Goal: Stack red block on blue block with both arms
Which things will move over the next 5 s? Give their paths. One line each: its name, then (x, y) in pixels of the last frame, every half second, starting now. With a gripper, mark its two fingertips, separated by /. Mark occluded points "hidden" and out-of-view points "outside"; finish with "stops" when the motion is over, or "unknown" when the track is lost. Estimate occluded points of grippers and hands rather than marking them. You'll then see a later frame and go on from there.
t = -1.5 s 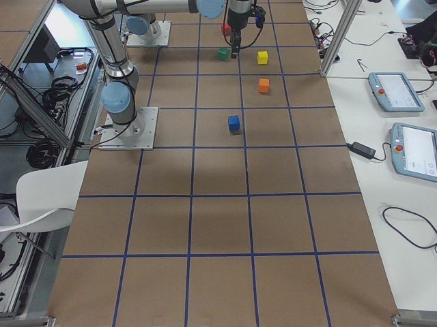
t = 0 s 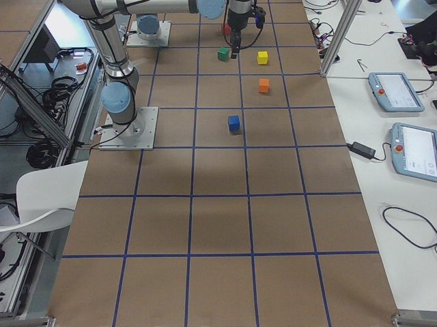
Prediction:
red block: (226, 29) (226, 29) hidden hidden hidden (241, 58) (242, 65) (242, 71) stops
robot's left gripper: (228, 6)/(231, 14) (224, 19)/(226, 27) (223, 25)/(225, 32) (230, 24)/(230, 29) (233, 35)/(233, 40) (237, 50)/(238, 56) (242, 64)/(243, 69) (243, 60)/(244, 70) (247, 31)/(248, 41) outside/(241, 4) outside
robot's right gripper: (232, 44)/(233, 57) (232, 43)/(233, 57) (232, 44)/(233, 57) (232, 45)/(233, 59) (231, 46)/(232, 60) (231, 46)/(232, 60) (231, 46)/(232, 60) (231, 47)/(232, 61) (228, 52)/(229, 65) (231, 53)/(232, 67) (240, 50)/(242, 63)

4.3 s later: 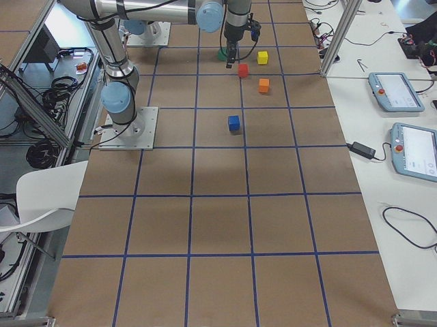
red block: (242, 71) (242, 71) (242, 71) (242, 71) (242, 71) (242, 71) (243, 70) (244, 65) (245, 64) (244, 74) (244, 84)
robot's left gripper: (246, 9)/(246, 19) outside outside stops
robot's right gripper: (228, 54)/(229, 67) (237, 52)/(239, 65) (241, 51)/(244, 63) (241, 53)/(244, 65) (240, 57)/(243, 68) (240, 60)/(242, 71) (240, 62)/(242, 73) (240, 65)/(242, 72) (245, 57)/(246, 64) (246, 59)/(246, 67) (243, 78)/(244, 86)

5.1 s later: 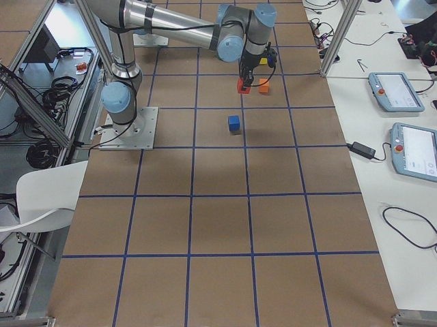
red block: (244, 86) (240, 104) (237, 112) (235, 115) stops
robot's right gripper: (242, 83)/(243, 91) (239, 102)/(241, 110) (236, 109)/(238, 118) (233, 110)/(235, 119) (232, 111)/(234, 120) (232, 111)/(234, 120) (233, 107)/(236, 120) (237, 87)/(240, 102) (237, 55)/(239, 68) (231, 51)/(233, 64) (230, 51)/(232, 64)

